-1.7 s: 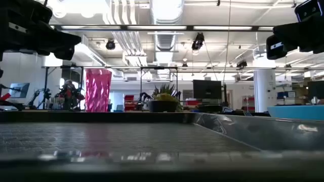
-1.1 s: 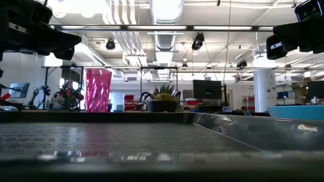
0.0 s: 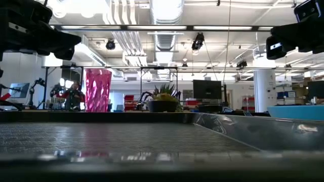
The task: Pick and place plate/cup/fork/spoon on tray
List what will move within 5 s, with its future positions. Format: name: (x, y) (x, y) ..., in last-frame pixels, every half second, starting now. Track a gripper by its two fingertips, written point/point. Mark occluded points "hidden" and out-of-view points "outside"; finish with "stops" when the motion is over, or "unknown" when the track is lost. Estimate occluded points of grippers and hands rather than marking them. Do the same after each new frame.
left gripper: (81, 39)/(79, 38) (82, 38)/(80, 36) (82, 36)/(80, 34) outside outside outside outside (87, 33)/(92, 31) (85, 59)/(91, 58) (92, 68)/(98, 67) (88, 60)/(93, 59)

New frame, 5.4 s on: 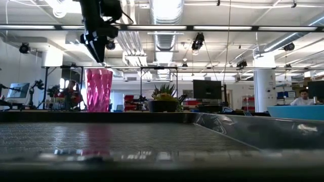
pink faceted cup: (99, 91) (99, 91) (99, 91) (99, 91) (91, 75) (72, 36) (48, 32) (23, 52) (24, 68) (28, 72) (26, 74)
left gripper: (98, 63)/(103, 62) (95, 70)/(98, 70) (90, 77)/(93, 74) (92, 82)/(95, 79) (86, 70)/(89, 67) (67, 32)/(71, 30) (49, 28)/(54, 26) (31, 46)/(38, 45) (29, 61)/(36, 59) (33, 66)/(39, 65) (39, 66)/(52, 64)

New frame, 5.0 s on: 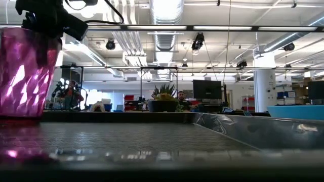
blue plate: (309, 115) (309, 115) (309, 115) (309, 115) (309, 115) (309, 115) (309, 115) (309, 115) (298, 108) (268, 97) (192, 90)
black tray: (137, 142) (137, 142) (137, 142) (137, 142) (137, 142) (137, 142) (137, 142) (137, 142) (134, 142) (130, 142) (130, 142)
left gripper: (39, 66)/(52, 64) (52, 49)/(57, 48) outside outside outside outside outside outside outside outside outside
right gripper: outside outside outside (246, 29)/(249, 28) (269, 62)/(275, 58) (275, 90)/(286, 84) (289, 107)/(299, 100) (291, 114)/(300, 111) (279, 110)/(287, 108) (253, 99)/(259, 97) (200, 92)/(205, 92)

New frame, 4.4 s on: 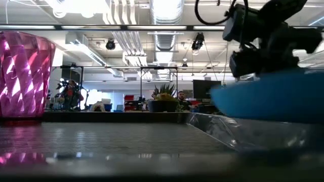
blue plate: (283, 98) (208, 91) (132, 84) (66, 83) (48, 104) (48, 109) (48, 112) (48, 112) (46, 112) (30, 110) (23, 115)
right gripper: (263, 100)/(269, 98) (210, 93)/(216, 93) (158, 86)/(162, 88) (107, 82)/(111, 84) (75, 86)/(78, 88) (73, 87)/(77, 91) (73, 64)/(78, 72) (142, 88)/(146, 91) (142, 97)/(146, 98) (110, 96)/(114, 98) (113, 101)/(117, 103)

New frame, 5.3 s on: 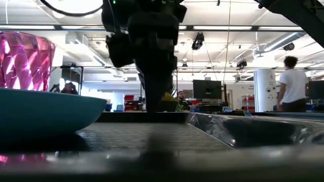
pink faceted cup: (24, 76) (31, 76) (59, 77) (59, 77) (59, 77) (65, 77) (75, 78) (102, 79) (122, 79) (125, 80) (126, 80)
blue plate: (23, 115) (29, 114) (63, 109) (63, 109) (63, 109) (70, 108) (82, 107) (116, 106) (157, 106) (167, 107) (171, 107)
black tray: (130, 142) (136, 142) (149, 140) (149, 140) (149, 140) (152, 140) (156, 139) (164, 138) (170, 135) stops
right gripper: (149, 113)/(153, 114) (182, 127)/(186, 127) (220, 110)/(222, 110) (208, 78)/(211, 78) (205, 91)/(209, 92) (217, 110)/(220, 111) (231, 125)/(234, 125) (255, 125)/(258, 125) (263, 116)/(266, 116) (235, 86)/(238, 87) (218, 81)/(222, 81)

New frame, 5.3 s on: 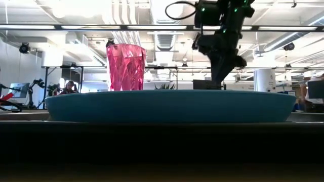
metal spoon: hidden hidden hidden hidden hidden hidden (211, 84) (224, 62) (254, 82) (270, 91) (278, 96)
right gripper: (213, 87)/(217, 87) (218, 106)/(226, 106) (215, 112)/(225, 112) (218, 116)/(226, 116) (220, 116)/(223, 116) (220, 116)/(222, 116) (209, 84)/(212, 85) (219, 61)/(223, 63) (245, 81)/(251, 83) (260, 91)/(267, 93) (266, 97)/(273, 99)

